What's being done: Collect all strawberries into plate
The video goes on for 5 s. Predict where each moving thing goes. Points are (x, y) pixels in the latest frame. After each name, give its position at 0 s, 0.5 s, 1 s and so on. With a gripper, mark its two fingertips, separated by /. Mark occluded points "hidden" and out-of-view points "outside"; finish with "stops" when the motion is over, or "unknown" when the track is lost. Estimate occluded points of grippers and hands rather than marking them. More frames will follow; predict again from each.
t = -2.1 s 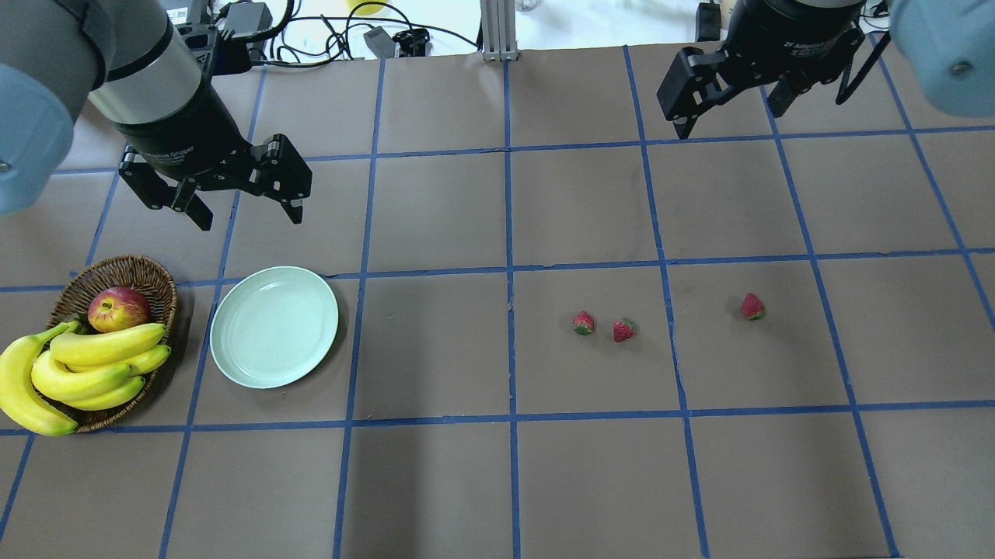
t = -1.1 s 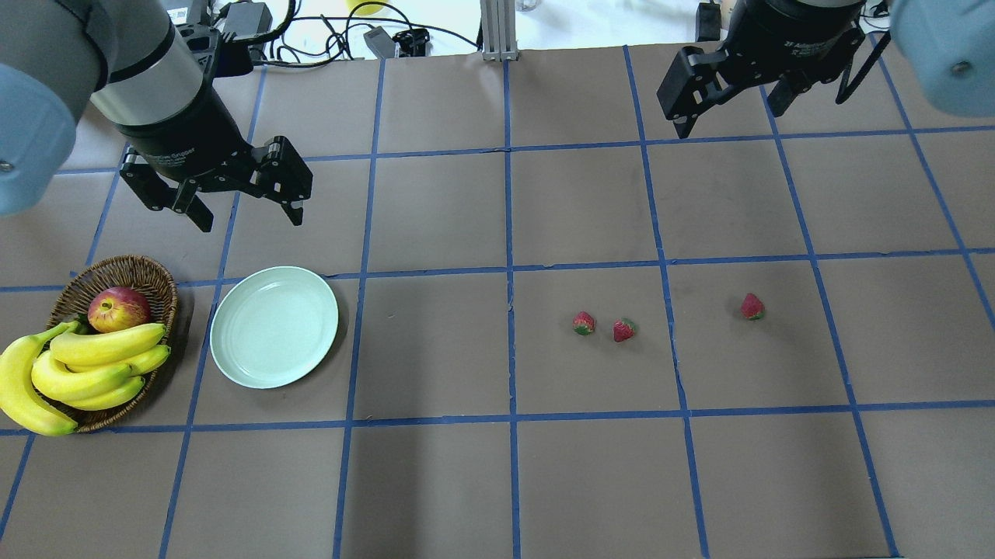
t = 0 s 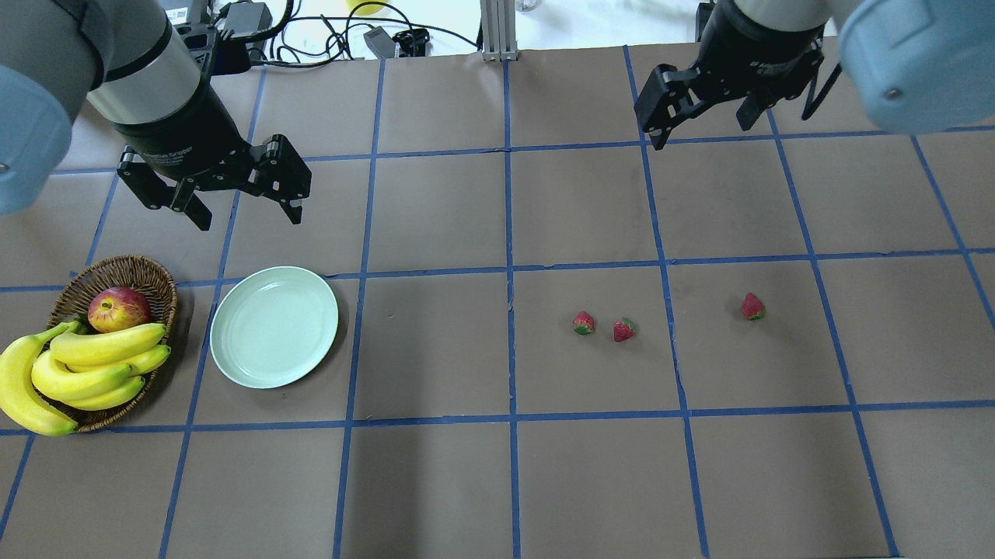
red strawberry: (583, 323) (583, 323) (583, 323) (581, 323) (555, 315) (493, 325) (461, 340) stops
red strawberry: (623, 331) hidden hidden hidden hidden hidden hidden hidden (623, 331) (614, 319) (595, 294)
robot's right gripper: (649, 150)/(726, 134) (587, 228)/(650, 225) (550, 286)/(603, 286) (556, 319)/(590, 318) (557, 314)/(578, 314) (469, 327)/(490, 329) (449, 332)/(473, 336) (495, 293)/(555, 303) (592, 308)/(651, 313) (602, 331)/(654, 335) (611, 309)/(631, 311)

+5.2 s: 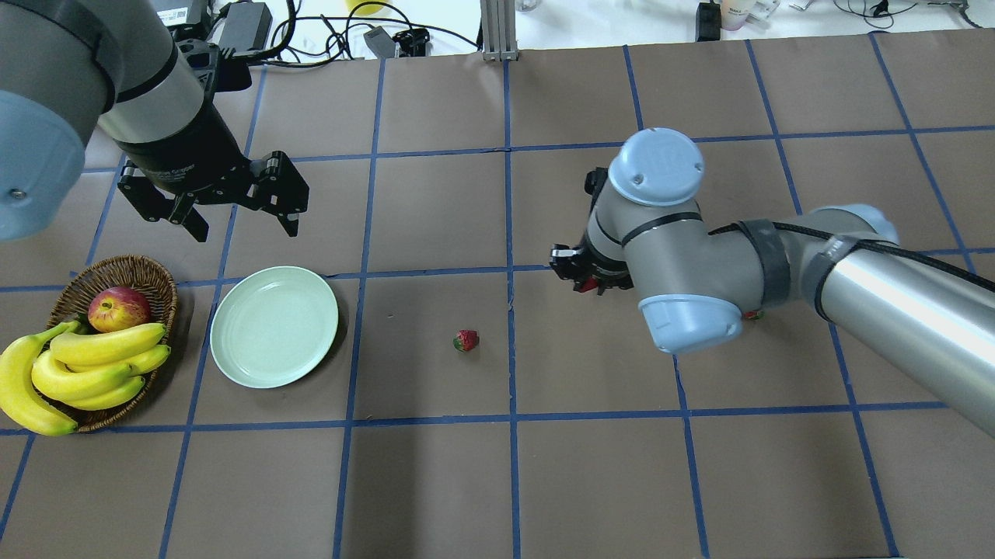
red strawberry: (586, 283) hidden hidden hidden (441, 332) stops
robot's right gripper: (582, 286)/(602, 289) (464, 292)/(484, 296) (427, 311)/(447, 316) (419, 303)/(463, 315) (556, 238)/(616, 245) (691, 274)/(749, 274) (719, 309)/(769, 309) (732, 315)/(754, 314) (662, 290)/(682, 290) (508, 287)/(529, 291) (469, 275)/(488, 280)

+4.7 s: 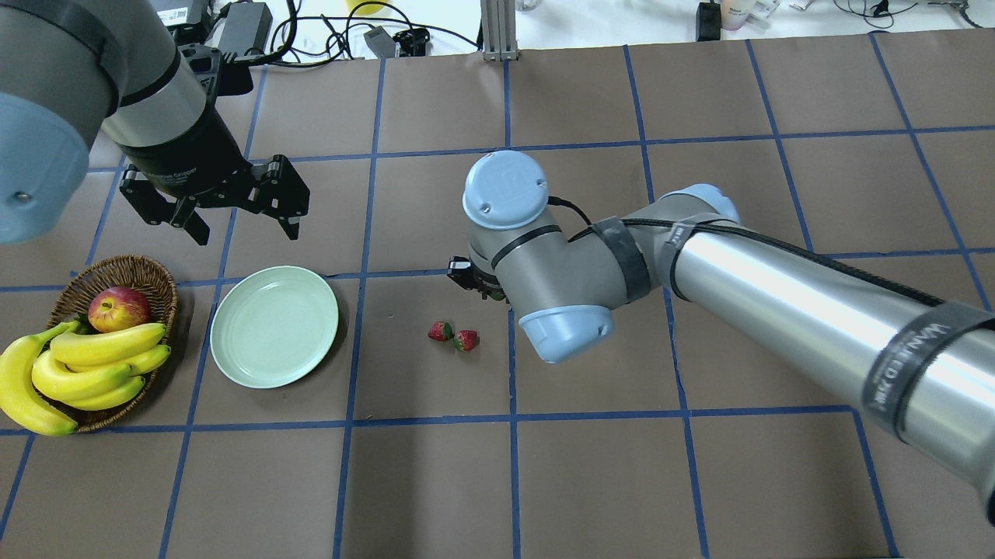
robot's left gripper: (211, 239)/(293, 233) (207, 245)/(289, 240) (207, 247)/(288, 242) (208, 245)/(289, 240) (209, 231)/(287, 224) (251, 235)/(320, 221) (347, 224)/(406, 217) (412, 243)/(465, 249) (434, 254)/(483, 262) (447, 269)/(492, 278) (462, 281)/(481, 285)
robot's right gripper: (489, 290)/(509, 294) (464, 272)/(483, 277) (456, 282)/(475, 287) (447, 295)/(491, 309) (465, 270)/(523, 283) (605, 209)/(673, 217) (643, 114)/(724, 118) (644, 101)/(732, 96) (663, 120)/(749, 113) (688, 124)/(777, 113) (695, 129)/(786, 118)

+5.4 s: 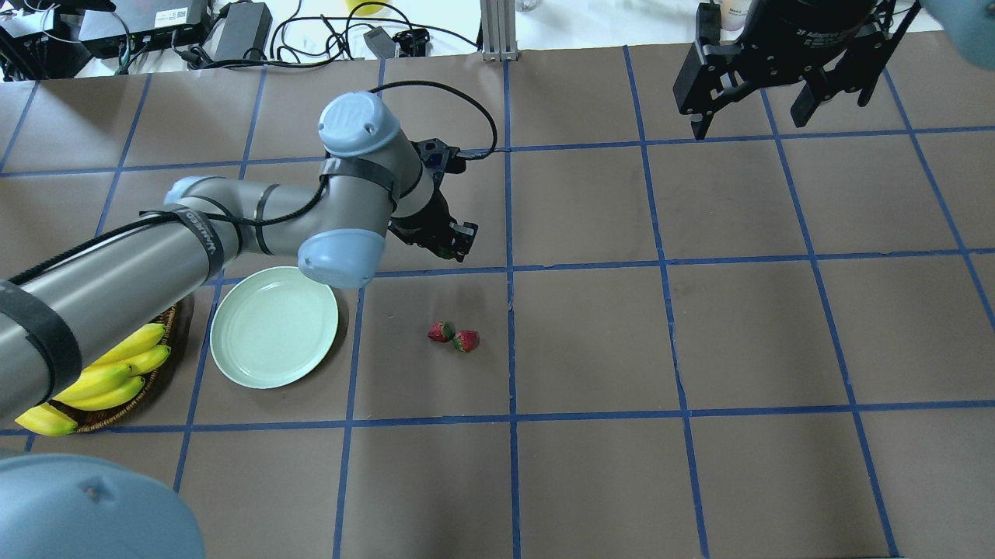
red strawberry: (441, 332) (441, 332) (441, 332) (441, 332) (441, 332) (441, 332) (441, 332) (441, 332) (441, 332) (441, 332) (379, 322)
red strawberry: hidden (336, 228) hidden hidden hidden (242, 321) stops
robot's left gripper: (442, 253)/(459, 256) (301, 240)/(321, 241) (235, 294)/(254, 295) (234, 309)/(263, 310) (255, 277)/(310, 275) (344, 295)/(397, 272) (390, 321)/(431, 285) (409, 350)/(446, 310) (422, 353)/(452, 318) (440, 344)/(452, 329) (388, 303)/(402, 291)
robot's right gripper: (700, 132)/(792, 121) (703, 140)/(796, 129) (700, 142)/(793, 130) (694, 145)/(786, 133) stops

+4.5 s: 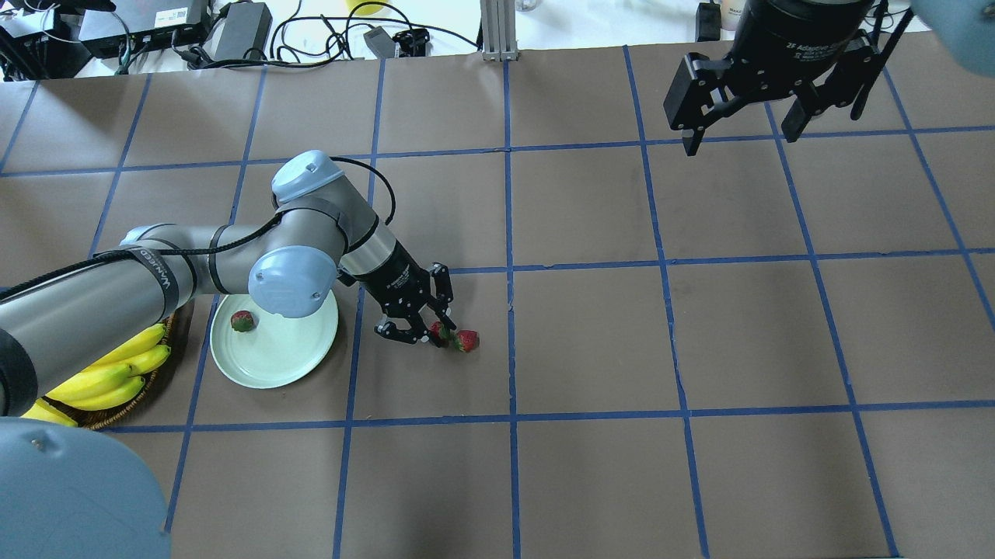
red strawberry: (466, 340) (466, 340) (466, 340) (466, 340) (466, 340) (466, 340) (466, 340) (466, 340) (465, 340) (462, 329) (412, 265)
red strawberry: (441, 332) (375, 321) (308, 310) (258, 307) (282, 300) (297, 284) hidden hidden hidden hidden (295, 284)
robot's left gripper: (439, 342)/(451, 328) (382, 300)/(397, 288) (288, 290)/(306, 280) (254, 319)/(273, 310) (238, 316)/(291, 293) (329, 292)/(385, 271) (417, 314)/(472, 299) (433, 338)/(487, 327) (444, 346)/(485, 338) (456, 336)/(476, 332) (404, 270)/(425, 266)

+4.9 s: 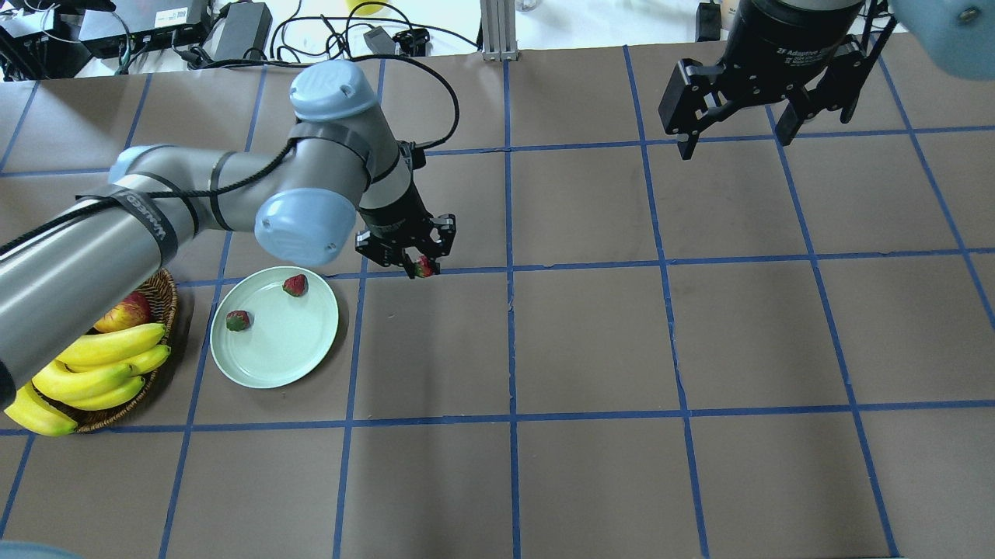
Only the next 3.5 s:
red strawberry: (424, 267) (301, 252) (267, 287) (289, 304) stops
robot's left gripper: (416, 276)/(437, 272) (280, 259)/(302, 256) (259, 313)/(281, 310) (230, 293)/(284, 287) (184, 211)/(252, 207) (201, 192)/(278, 188) (216, 188)/(298, 182) (216, 193)/(299, 186)

